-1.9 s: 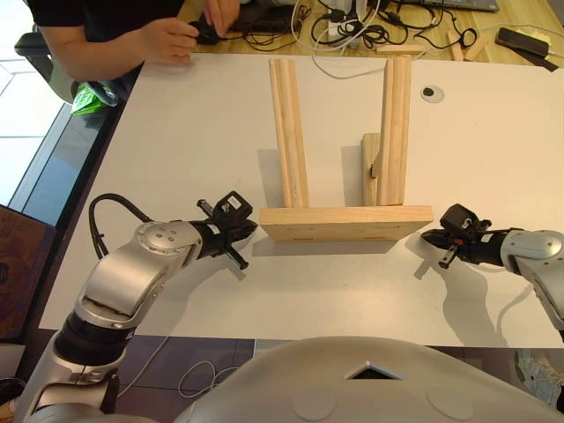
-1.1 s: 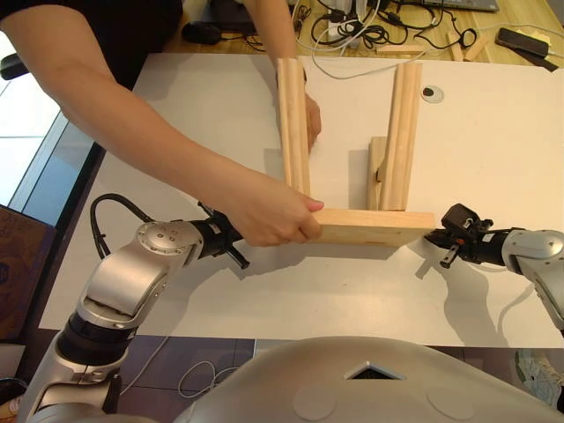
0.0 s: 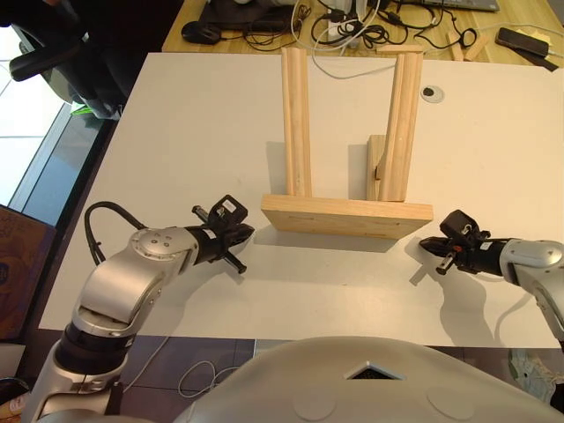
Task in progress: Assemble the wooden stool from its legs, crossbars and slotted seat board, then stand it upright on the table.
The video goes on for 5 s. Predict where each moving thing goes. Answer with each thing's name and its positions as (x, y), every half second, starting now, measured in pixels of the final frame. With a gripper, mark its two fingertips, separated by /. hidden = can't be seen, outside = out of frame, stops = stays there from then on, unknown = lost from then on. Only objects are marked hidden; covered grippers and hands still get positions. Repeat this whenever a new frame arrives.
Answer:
wooden stool: (346, 158) (346, 158) (347, 158) (349, 158) (349, 159) (348, 158) (345, 156) (337, 136) (342, 114) (390, 121) (393, 121)
left gripper: (255, 229)/(252, 226) (263, 229)/(260, 227) (269, 230)/(266, 227) (276, 231)/(272, 227) (279, 231)/(275, 227) (279, 231)/(275, 227) (276, 230)/(273, 226) (272, 213)/(268, 209) (272, 186)/(269, 183) (293, 167)/(289, 164) (275, 141)/(271, 140)
right gripper: (419, 242)/(421, 240) (418, 249)/(420, 246) (416, 242)/(419, 240) (414, 236)/(417, 233) (410, 236)/(412, 232) (406, 237)/(409, 234) (405, 237)/(408, 233) (407, 215)/(409, 211) (402, 184)/(405, 181) (384, 166)/(387, 163) (450, 93)/(453, 91)

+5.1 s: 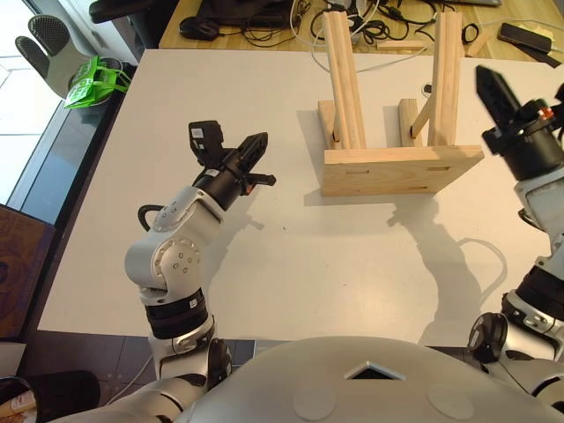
wooden stool: (393, 121) (393, 121) (393, 121) (391, 120) (384, 121) (373, 126) (359, 124) (341, 97) (334, 65) (333, 50) (331, 55)
left gripper: (268, 134)/(264, 133) (281, 167)/(273, 162) (297, 194)/(286, 179) (319, 202)/(306, 175) (329, 200)/(317, 177) (323, 203)/(313, 187) (306, 207)/(293, 189) (278, 175)/(261, 163) (264, 97)/(248, 108) (264, 25)/(253, 56) (262, 15)/(256, 47)
right gripper: (477, 67)/(480, 65) (471, 134)/(481, 128) (461, 182)/(478, 167) (439, 190)/(465, 162) (422, 193)/(445, 172) (417, 194)/(430, 180) (419, 192)/(429, 178) (429, 157)/(437, 150) (434, 97)/(434, 108) (435, 41)/(429, 69) (430, 17)/(422, 52)

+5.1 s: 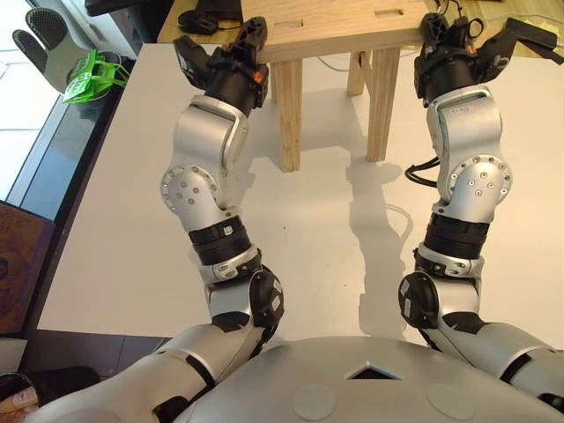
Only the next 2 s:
left gripper: (262, 18)/(257, 49) (276, 18)/(276, 54) (269, 57)/(259, 83) (263, 95)/(242, 113) (256, 134)/(225, 142)
right gripper: (428, 14)/(420, 49) (434, 0)/(423, 44) (440, 51)/(430, 84) (445, 102)/(437, 123) (450, 152)/(444, 163)

